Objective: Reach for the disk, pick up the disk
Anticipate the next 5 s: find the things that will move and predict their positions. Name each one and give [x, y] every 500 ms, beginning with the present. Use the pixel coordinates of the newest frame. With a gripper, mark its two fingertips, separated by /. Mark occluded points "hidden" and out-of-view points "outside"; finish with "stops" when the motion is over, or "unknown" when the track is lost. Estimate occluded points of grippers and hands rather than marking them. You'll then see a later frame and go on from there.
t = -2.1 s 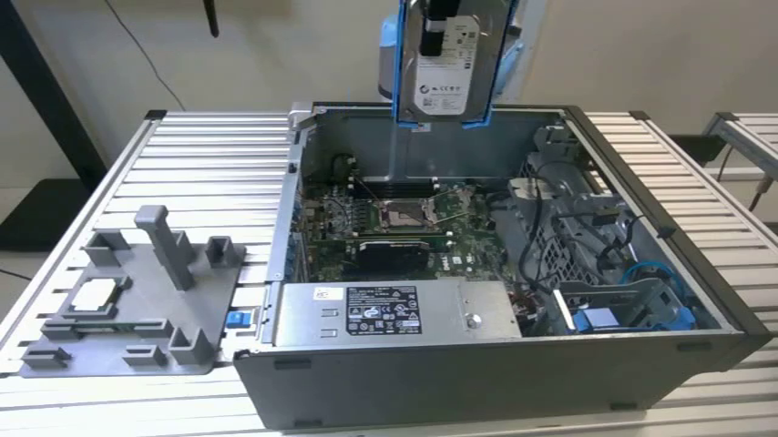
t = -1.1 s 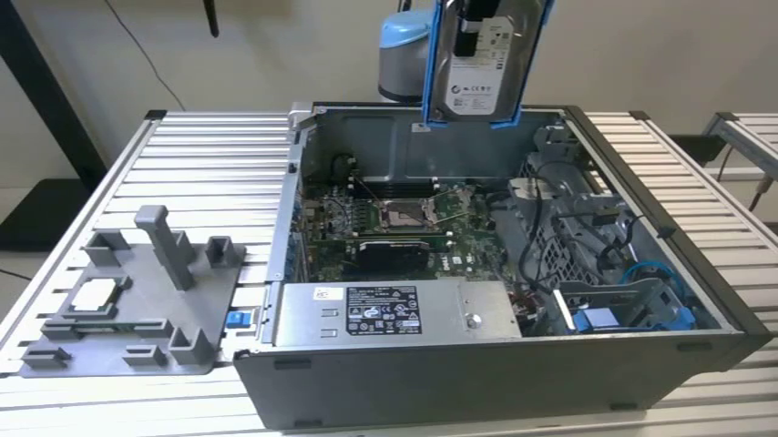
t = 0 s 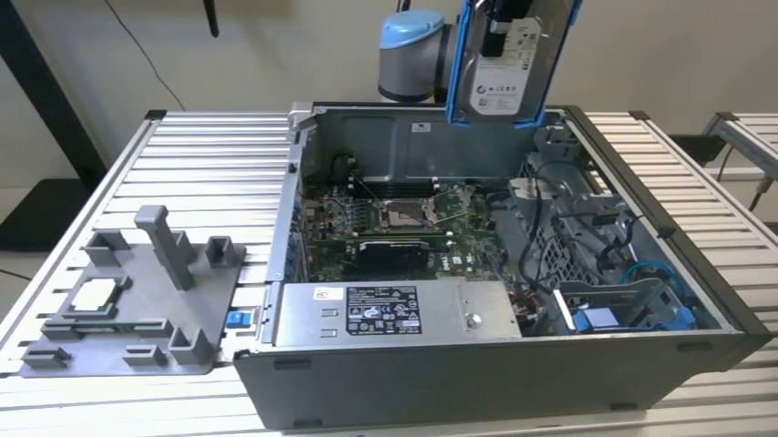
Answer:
hard disk in blue caddy: [511, 53] [520, 53] [530, 53] [543, 53] [556, 53] [561, 53] [563, 53] [563, 54] [566, 55] [569, 59] [573, 64]
gripper: [489, 52]/[489, 52] [499, 52]/[499, 52] [510, 52]/[510, 52] [522, 53]/[522, 53] [534, 53]/[534, 53] [542, 53]/[542, 53] [542, 53]/[542, 53] [542, 53]/[542, 53] [543, 54]/[543, 54] [546, 57]/[546, 57] [550, 62]/[550, 62]

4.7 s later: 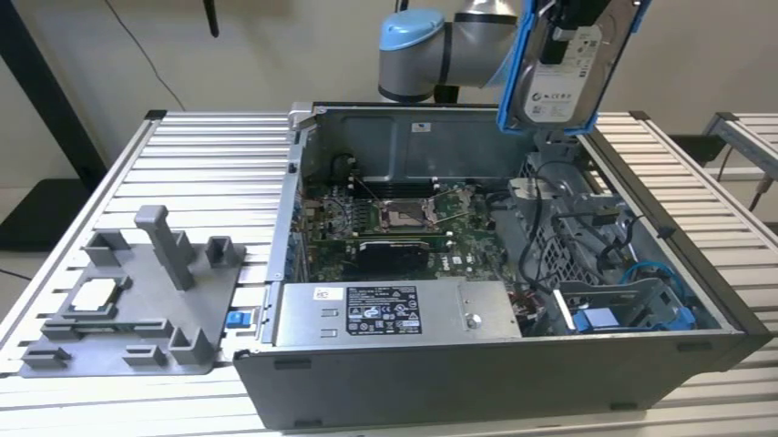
hard disk in blue caddy: [570, 61] [575, 66] [581, 72] [587, 78] [592, 83] [599, 90] [604, 96] [609, 100] [615, 103] [623, 112] [631, 123]
gripper: [547, 59]/[547, 59] [552, 64]/[552, 64] [557, 70]/[557, 70] [563, 77]/[563, 77] [568, 82]/[568, 82] [573, 88]/[573, 88] [579, 94]/[579, 94] [584, 99]/[584, 99] [590, 101]/[590, 101] [598, 109]/[598, 109] [607, 120]/[607, 120]

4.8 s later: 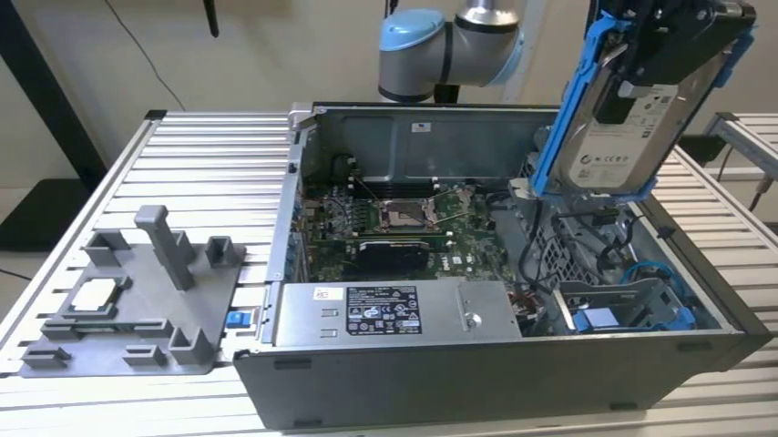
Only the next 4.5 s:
hard disk in blue caddy: [628, 117] [635, 132] [641, 147] [647, 162] [652, 178] [656, 195] [659, 211] [661, 225] [660, 231] [659, 234]
gripper: [604, 115]/[604, 115] [610, 130]/[610, 130] [616, 146]/[616, 146] [622, 162]/[622, 162] [629, 179]/[629, 179] [635, 196]/[635, 196] [637, 212]/[637, 212] [640, 227]/[640, 227] [641, 234]/[641, 234] [639, 237]/[639, 237]

